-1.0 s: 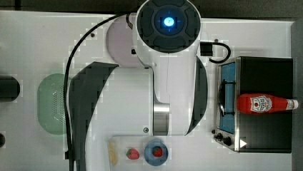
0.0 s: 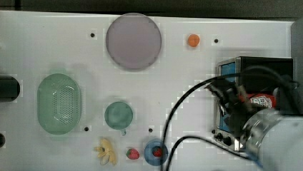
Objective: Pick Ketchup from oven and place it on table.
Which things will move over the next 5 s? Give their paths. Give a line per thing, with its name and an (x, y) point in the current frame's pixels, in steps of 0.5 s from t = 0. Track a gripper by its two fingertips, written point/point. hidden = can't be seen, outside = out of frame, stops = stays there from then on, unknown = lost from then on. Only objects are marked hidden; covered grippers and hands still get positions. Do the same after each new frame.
gripper: (233, 123)/(217, 91) (258, 125)/(251, 96) (281, 119)/(279, 93) (269, 121)/(270, 97) (259, 115)/(260, 92) (262, 110)/(262, 92) (272, 110)/(269, 89) (240, 79)/(230, 56) (171, 80)/(156, 65) (161, 100)/(149, 87) (169, 107)/(160, 95)

